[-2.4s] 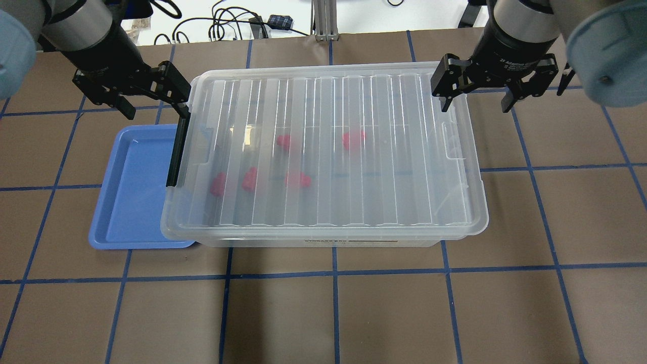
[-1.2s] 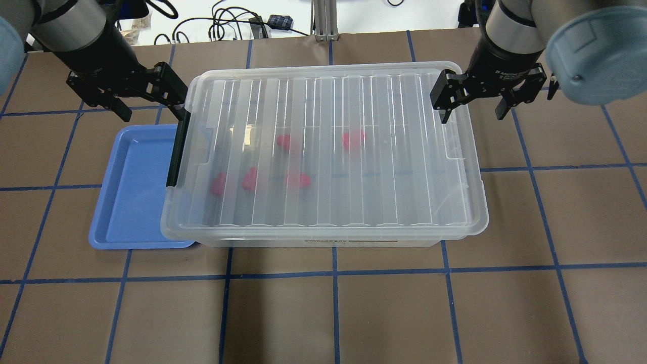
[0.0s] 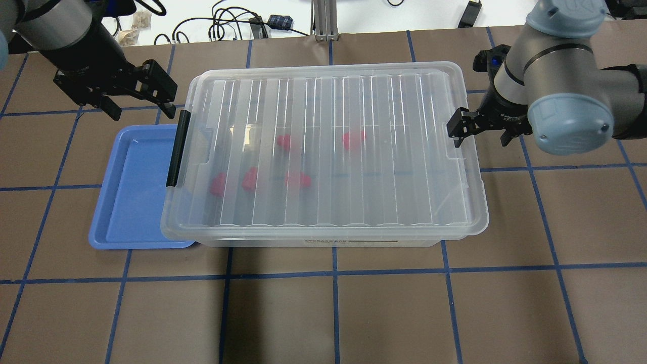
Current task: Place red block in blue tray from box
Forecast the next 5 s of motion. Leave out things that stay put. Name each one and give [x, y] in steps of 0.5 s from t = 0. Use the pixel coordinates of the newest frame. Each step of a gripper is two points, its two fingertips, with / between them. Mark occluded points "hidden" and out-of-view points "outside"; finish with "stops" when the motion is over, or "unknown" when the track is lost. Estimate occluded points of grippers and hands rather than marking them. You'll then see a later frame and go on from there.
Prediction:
clear plastic lid: [326, 149] [338, 148] [358, 147] [376, 146] [402, 146] [420, 146] [428, 146] [437, 146] [441, 146] [445, 147] [449, 147]
robot's left gripper: [122, 117]/[172, 114] [122, 119]/[172, 116] [112, 118]/[163, 116] [111, 122]/[162, 121] [110, 120]/[160, 119] [117, 120]/[167, 118] [132, 123]/[180, 120] [166, 135]/[211, 134] [197, 143]/[237, 145] [213, 157]/[245, 159] [223, 168]/[250, 170]
robot's right gripper: [458, 143]/[501, 142] [471, 141]/[514, 140] [488, 140]/[531, 138] [513, 140]/[556, 136] [540, 141]/[583, 137] [551, 141]/[595, 137] [560, 142]/[603, 137] [571, 145]/[615, 139] [575, 146]/[618, 138] [578, 147]/[620, 137] [584, 149]/[625, 138]

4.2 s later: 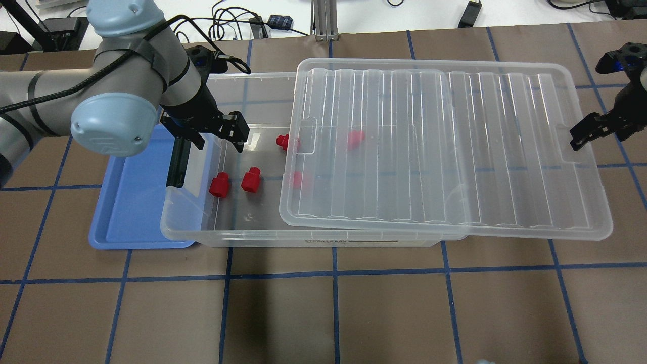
red block: [251, 180] [251, 180] [251, 180] [251, 180] [251, 180] [251, 180] [250, 182] [249, 180] [242, 158] [220, 127] [160, 117]
robot's left gripper: [203, 146]/[240, 148] [217, 162]/[248, 164] [225, 169]/[252, 171] [231, 175]/[257, 178] [238, 182]/[263, 186] [240, 184]/[264, 188] [242, 185]/[265, 189] [249, 185]/[259, 186] [242, 164]/[252, 165] [218, 130]/[230, 131] [146, 116]/[159, 115]
robot's right gripper: [575, 146]/[618, 138] [579, 147]/[621, 137] [585, 149]/[626, 139] [587, 148]/[628, 137] [599, 133]/[642, 122] [599, 107]/outside [510, 100]/[567, 101] [468, 106]/[526, 111] [463, 107]/[521, 113] [462, 107]/[520, 112] [459, 98]/[516, 102]

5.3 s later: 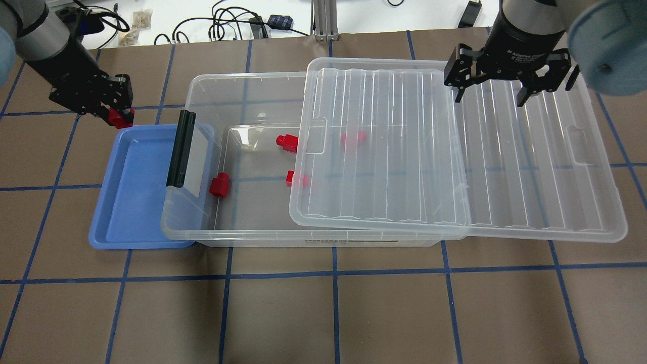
red block: [120, 117] [127, 138] [133, 160] [139, 176] [144, 179] stops
robot's left gripper: [117, 124]/[130, 122] [109, 154]/[120, 153] [127, 173]/[137, 172] [138, 184]/[147, 183] [130, 182]/[153, 180] [96, 150]/[131, 148] [84, 122]/[127, 118] [115, 120]/[162, 118] [148, 134]/[196, 132] [144, 144]/[193, 143] [144, 146]/[193, 145]
robot's right gripper: [459, 98]/[516, 102] [460, 98]/[516, 103] [460, 98]/[516, 103] [461, 98]/[517, 103] [462, 99]/[519, 103] [464, 98]/[521, 102] [495, 99]/[553, 102] [568, 103]/[628, 102] [640, 129]/outside [639, 151]/outside [618, 153]/outside

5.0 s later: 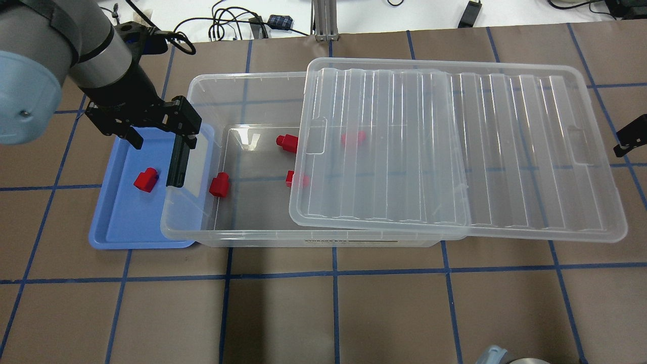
clear plastic lid: [453, 148] [450, 147] [447, 147] [438, 145] [426, 145] [419, 145] [411, 144] [402, 143] [394, 143] [385, 142] [377, 141]
robot's right gripper: [618, 153]/outside [610, 150]/outside [598, 145]/[642, 146] [589, 144]/[632, 143] [576, 142]/[618, 140] [569, 143]/[610, 141] [558, 143]/[598, 141] [549, 142]/[588, 140] [537, 141]/[576, 139] [529, 138]/[568, 137] [518, 137]/[556, 136]

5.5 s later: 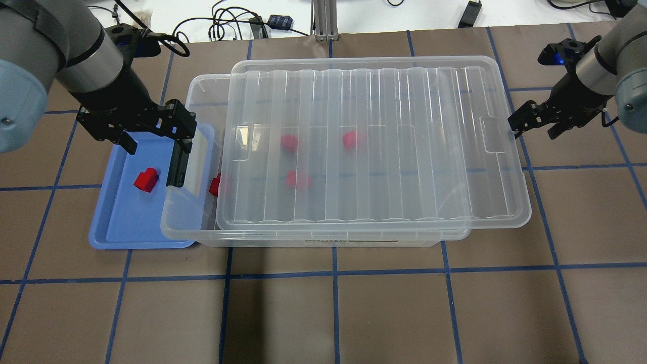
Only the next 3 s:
clear plastic lid: [370, 141] [362, 140] [355, 140] [350, 139] stops
robot's right gripper: [510, 137]/[548, 135] [502, 135]/[540, 135] [495, 134]/[533, 134] [487, 131]/[524, 131] [503, 118]/[543, 115] [534, 88]/[584, 85] [487, 81]/[544, 82]

